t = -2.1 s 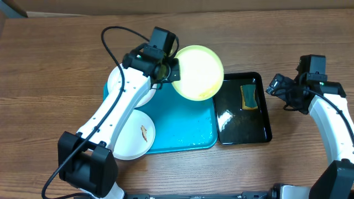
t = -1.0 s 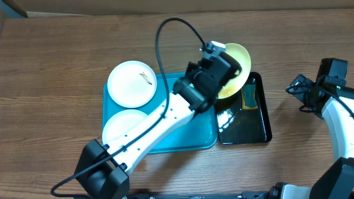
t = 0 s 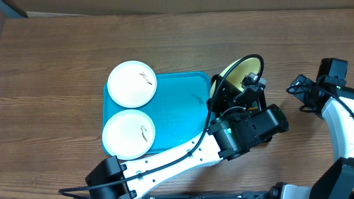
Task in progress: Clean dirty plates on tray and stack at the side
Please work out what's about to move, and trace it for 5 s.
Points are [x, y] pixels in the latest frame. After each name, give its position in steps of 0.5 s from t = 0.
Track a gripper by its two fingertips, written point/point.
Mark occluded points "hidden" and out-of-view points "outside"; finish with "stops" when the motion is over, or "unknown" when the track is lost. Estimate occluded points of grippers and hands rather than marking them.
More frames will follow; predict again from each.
yellow plate: [235, 82] [234, 79] [238, 79] [208, 71] [106, 64] [57, 81] [61, 86] [75, 86] [75, 88] stops
robot's left gripper: [219, 77]/[219, 77] [220, 74]/[220, 74] [224, 74]/[224, 74] [187, 64]/[187, 64] [80, 71]/[80, 71] [29, 102]/[29, 102] [42, 107]/[42, 107] [54, 100]/[55, 99] [55, 109]/[72, 92] [94, 94]/[111, 84] [103, 91]/[117, 84]

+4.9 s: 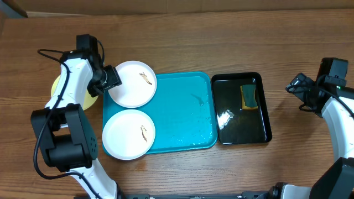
white plate: [132, 84] [133, 84] [134, 84] [156, 86] [174, 92] [180, 96] [181, 97] [181, 97] [180, 102] stops
robot's left gripper: [103, 91]/[118, 84] [106, 92]/[118, 86] [111, 93]/[119, 90] [130, 90]/[137, 88] [152, 93]/[159, 93] [156, 95]/[163, 95] [157, 101]/[160, 100] [157, 102]/[159, 102] [155, 104]/[157, 104] [156, 104]/[156, 104] [158, 102]/[158, 102]
robot's right gripper: [293, 87]/[316, 104] [293, 86]/[315, 104] [293, 86]/[315, 104] [293, 86]/[315, 104] [293, 86]/[315, 104] [293, 86]/[315, 104] [273, 84]/[294, 99] [243, 92]/[268, 98] [244, 93]/[270, 99] [237, 101]/[261, 105] [239, 100]/[259, 103]

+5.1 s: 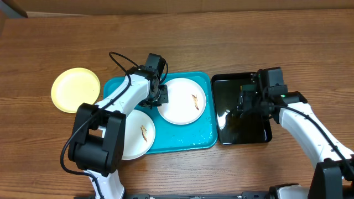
robot's right gripper: [239, 101]/[258, 103] [238, 98]/[257, 99] [242, 104]/[253, 104] [246, 106]/[247, 106] [236, 93]/[255, 93] [238, 97]/[253, 97] [231, 96]/[244, 96] [234, 94]/[248, 94] [233, 89]/[248, 89] [237, 91]/[242, 91] [234, 93]/[248, 93]

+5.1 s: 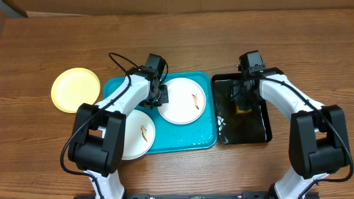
green and yellow sponge: [243, 101] [244, 101] [244, 98] [243, 92] [244, 92] [246, 95] [235, 93] [221, 90] [198, 87] [189, 89] [188, 93]
robot's right gripper: [235, 95]/[249, 95] [237, 103]/[249, 103] [244, 106]/[244, 106] [246, 95]/[247, 95] [242, 93]/[242, 93] [247, 99]/[247, 99] [240, 95]/[241, 95] [219, 94]/[219, 94] [192, 93]/[193, 93] [192, 93]/[194, 93] [188, 93]/[200, 89]

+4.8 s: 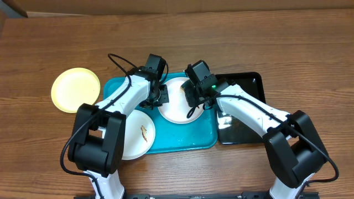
green and yellow sponge: [189, 93] [188, 93] [188, 95] [185, 98] [191, 93] [194, 97] [195, 100] [195, 102] [194, 102] [193, 98] [195, 97]
robot's right gripper: [189, 96]/[200, 93] [188, 92]/[200, 88] [197, 94]/[197, 94] [188, 99]/[188, 99] [194, 91]/[194, 91] [197, 99]/[197, 99] [192, 103]/[201, 104] [190, 102]/[203, 102] [199, 107]/[200, 107] [190, 105]/[190, 105] [198, 102]/[199, 102]

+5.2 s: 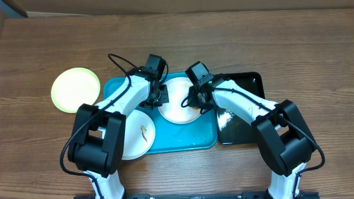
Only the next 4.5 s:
white plate: [182, 100] [182, 100] [182, 100] [182, 100] [182, 100] [182, 100] [181, 101] [180, 101] [177, 99] [175, 93]
green and yellow sponge: [196, 98] [190, 87] [181, 84] [193, 92] [230, 88] [243, 93] [248, 101] stops
robot's left gripper: [158, 103]/[158, 103] [158, 103]/[158, 103] [158, 103]/[158, 103] [158, 103]/[158, 103] [158, 103]/[158, 103] [156, 104]/[159, 103] [156, 104]/[159, 103] [157, 103]/[157, 103] [153, 98]/[153, 98] [152, 87]/[152, 87]
robot's right gripper: [197, 103]/[197, 103] [187, 90]/[187, 90] [180, 91]/[180, 91] [197, 99]/[197, 99] [236, 88]/[237, 88] [243, 97]/[257, 98] [248, 106]/[252, 107] [239, 98]/[260, 100] [245, 90]/[266, 96] [257, 91]/[278, 100]

